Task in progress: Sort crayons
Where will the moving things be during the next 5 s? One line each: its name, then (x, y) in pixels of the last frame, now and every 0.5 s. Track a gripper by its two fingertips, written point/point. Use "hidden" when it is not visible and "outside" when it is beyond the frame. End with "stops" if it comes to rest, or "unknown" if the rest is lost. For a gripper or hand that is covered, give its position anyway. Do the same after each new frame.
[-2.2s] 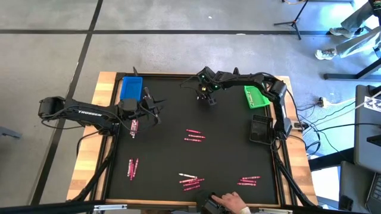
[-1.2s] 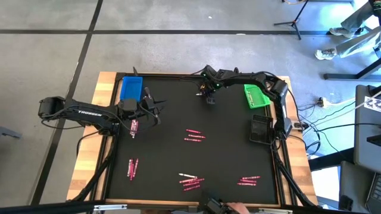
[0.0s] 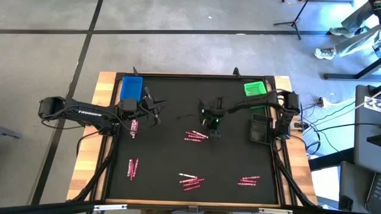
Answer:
pale crayon: (200, 134) (200, 134) (200, 134) (200, 134) (202, 130) (208, 124) (236, 100) (250, 92) (251, 93) hidden hidden
left gripper: (167, 100)/(166, 106) (167, 100)/(166, 106) (167, 100)/(166, 106) (167, 100)/(166, 106) (167, 100)/(166, 106) (167, 100)/(166, 106) (167, 100)/(166, 106) (167, 100)/(166, 106) (168, 102)/(167, 108) (172, 108)/(170, 114) (177, 112)/(176, 119)
right gripper: (201, 121)/(202, 126) (195, 128)/(195, 134) (196, 130)/(194, 135) (197, 132)/(196, 134) (199, 127)/(199, 130) (205, 122)/(204, 125) (233, 97)/(232, 100) (247, 89)/(246, 91) (248, 89)/(245, 93) (238, 92)/(235, 100) (224, 101)/(221, 109)

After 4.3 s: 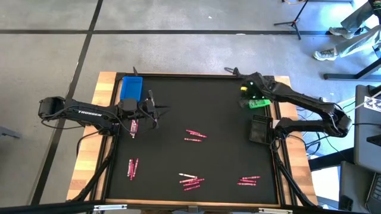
dark pink crayon: (193, 131) (193, 131) (193, 131) (193, 131) (193, 131) (193, 131) (193, 131) (193, 127) (184, 116) (173, 105) hidden
left gripper: (170, 106)/(168, 112) (175, 111)/(173, 117) (181, 115)/(179, 122) (186, 119)/(184, 128) (190, 124)/(187, 131) (191, 127)/(189, 133) (191, 128)/(190, 132) (190, 126)/(190, 128) (181, 115)/(181, 117) (164, 103)/(165, 106) (152, 98)/(153, 101)
right gripper: (244, 89)/(240, 96) (229, 97)/(227, 105) (215, 106)/(213, 114) (203, 114)/(202, 121) (203, 115)/(202, 122) (203, 115)/(202, 122) (203, 115)/(203, 122) (204, 115)/(203, 122) (204, 112)/(203, 120) (205, 108)/(204, 116) (205, 108)/(204, 116)

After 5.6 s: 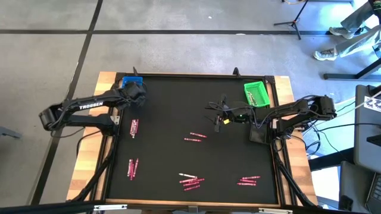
pink crayon: (198, 135) (198, 135) (198, 135) (198, 135) (198, 135) (198, 135) (199, 134) (199, 133) (196, 129) (194, 125) (190, 117)
left gripper: (138, 93)/(139, 95) (141, 93)/(144, 96) (145, 94)/(148, 97) (162, 104)/(164, 109) (176, 113)/(176, 119) (187, 121)/(187, 127) (193, 127)/(191, 132) (196, 130)/(194, 134) (194, 126)/(192, 130) (191, 123)/(190, 126) (187, 116)/(187, 119)

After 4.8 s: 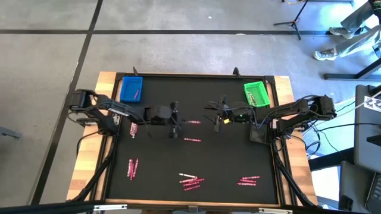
pink crayon: (192, 122) (189, 114) (188, 109) (188, 111) (189, 113) (189, 115) (192, 115) (216, 111) hidden hidden hidden
left gripper: (189, 121)/(189, 123) (185, 113)/(185, 115) (184, 109)/(184, 111) (184, 110)/(184, 113) (186, 112)/(186, 115) (186, 114)/(186, 117) (186, 112)/(186, 118) (184, 111)/(184, 118) (181, 113)/(181, 121) stops
right gripper: (204, 108)/(203, 115) (203, 107)/(201, 116) (200, 102)/(200, 115) (197, 106)/(197, 118) (194, 110)/(195, 122) (191, 114)/(193, 123) (192, 114)/(192, 117) (214, 109)/(214, 112) (244, 119)/(243, 121) (253, 125)/(251, 127) (255, 129)/(253, 130)

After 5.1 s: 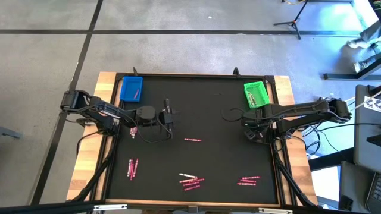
pink crayon: (192, 140) (192, 140) (192, 140) (192, 140) (192, 140) (192, 140) (192, 140) (195, 138) (198, 136) (213, 132) (232, 127)
right gripper: (255, 129)/(253, 130) (257, 128)/(251, 131) (229, 122)/(227, 128) (208, 120)/(206, 127) (196, 128)/(196, 136) (194, 133)/(195, 140) (194, 137)/(195, 142) (196, 136)/(197, 140) (198, 135)/(199, 138) (214, 131)/(214, 133) (233, 125)/(232, 128)

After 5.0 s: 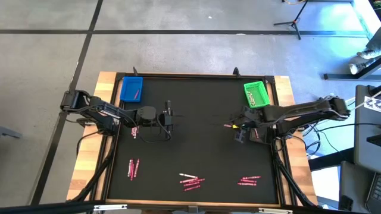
pink crayon: (232, 127) (251, 127) hidden hidden (262, 134) (259, 134) stops
left gripper: (184, 117)/(182, 124) (184, 117)/(182, 124) (184, 117)/(182, 124) (184, 117)/(182, 124) (184, 117)/(182, 124) (182, 113)/(181, 121) (173, 112)/(171, 119) (163, 112)/(159, 119) (154, 113)/(149, 119) (147, 116)/(141, 120) (144, 118)/(138, 121)
right gripper: (233, 125)/(232, 128) (253, 126)/(252, 129) (260, 130)/(258, 132) (261, 131)/(257, 133) (254, 129)/(250, 134) (220, 120)/(218, 127) (210, 114)/(210, 121) (208, 108)/(209, 115) (206, 106)/(209, 112) stops

